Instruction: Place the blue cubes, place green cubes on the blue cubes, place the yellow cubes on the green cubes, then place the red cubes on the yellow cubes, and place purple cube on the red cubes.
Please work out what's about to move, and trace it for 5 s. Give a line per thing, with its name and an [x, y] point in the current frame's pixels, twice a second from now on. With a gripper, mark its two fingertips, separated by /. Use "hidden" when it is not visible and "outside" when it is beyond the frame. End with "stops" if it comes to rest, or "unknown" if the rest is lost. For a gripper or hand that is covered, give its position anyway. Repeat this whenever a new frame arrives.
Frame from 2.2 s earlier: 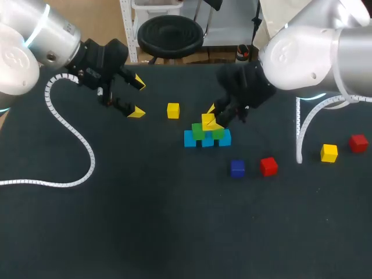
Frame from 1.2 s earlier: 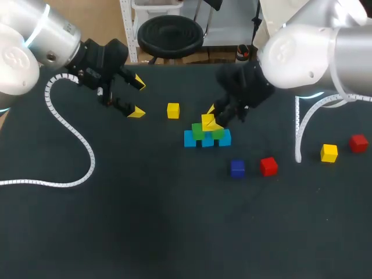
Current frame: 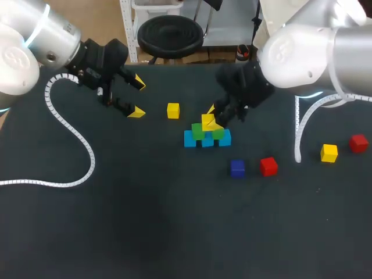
robot's right gripper: [210, 127]/[209, 118] [210, 126]/[209, 118] [210, 126]/[209, 118] [211, 132]/[210, 109] [232, 129]/[230, 104] [243, 129]/[242, 104] [281, 130]/[282, 104] [309, 138]/[312, 113] [318, 138]/[320, 112] [346, 149]/[345, 120] [336, 160]/[335, 134]

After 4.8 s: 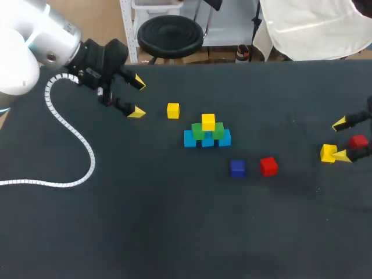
yellow cube: [329, 153] [329, 153] [328, 150] [327, 148] [326, 144] [317, 131] [301, 110] [298, 109] [271, 110] [242, 112] [234, 116]
robot's right gripper: [335, 156]/[335, 129] [336, 159]/[334, 133] [330, 156]/[326, 134] [331, 157]/[325, 132] [327, 149]/[323, 136] [324, 132]/[323, 123] [303, 115]/[301, 106] [299, 112]/[297, 103] [263, 113]/[260, 104] [246, 114]/[243, 105] [233, 121]/[230, 113]

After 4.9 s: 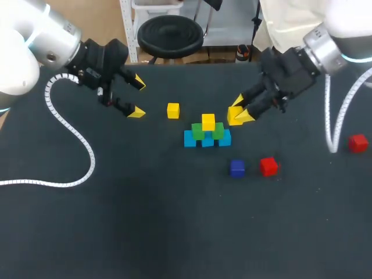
yellow cube: [235, 116] [226, 119] [225, 122] [223, 121] [222, 120] [224, 121] [225, 121] [225, 122] [223, 122] stops
robot's right gripper: [238, 119]/[235, 110] [228, 122]/[225, 114] [226, 126]/[223, 117] [225, 124]/[222, 116] [224, 123]/[221, 115] [223, 122]/[220, 114] [225, 123]/[223, 115] [226, 126]/[224, 117] [224, 125]/[222, 117] stops

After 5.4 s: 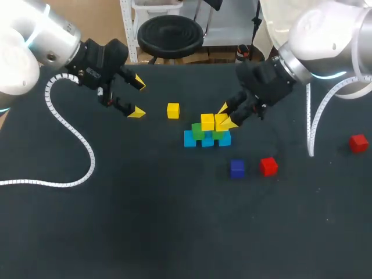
robot's right gripper: [223, 126]/[221, 117] [222, 125]/[220, 116] [222, 125]/[220, 117] [221, 125]/[219, 117] [222, 125]/[220, 116] [222, 124]/[220, 116] [222, 124]/[220, 116] [222, 125]/[220, 117] [221, 125]/[220, 117] [221, 125]/[219, 117] [224, 129]/[220, 106]

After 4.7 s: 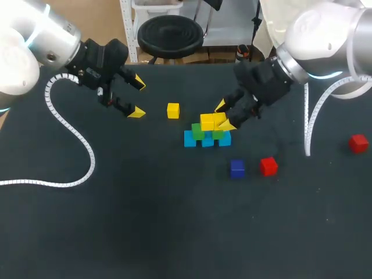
robot's left gripper: [142, 88]/[142, 113] [142, 88]/[142, 113] [142, 88]/[142, 113] [149, 84]/[146, 111] [162, 82]/[156, 106] [168, 80]/[165, 103] [163, 92]/[161, 113] [170, 94]/[168, 114] [170, 96]/[167, 116] [170, 98]/[168, 117] [172, 100]/[170, 116]
robot's right gripper: [221, 128]/[218, 114] [232, 127]/[228, 103] [249, 126]/[240, 100] stops

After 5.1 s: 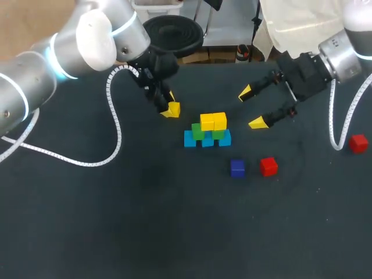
yellow cube: [174, 110] [173, 101] [152, 105] [155, 121] [155, 125] [155, 125] [158, 127] [167, 130] [169, 129] [173, 125] [181, 123]
robot's left gripper: [172, 101]/[171, 115] [169, 99]/[168, 106] [147, 103]/[148, 109] [151, 121]/[151, 128] [149, 122]/[150, 130] [149, 123]/[150, 131] [152, 125]/[153, 133] [159, 128]/[163, 137] [161, 127]/[164, 135] [165, 125]/[168, 133] [170, 118]/[173, 126]

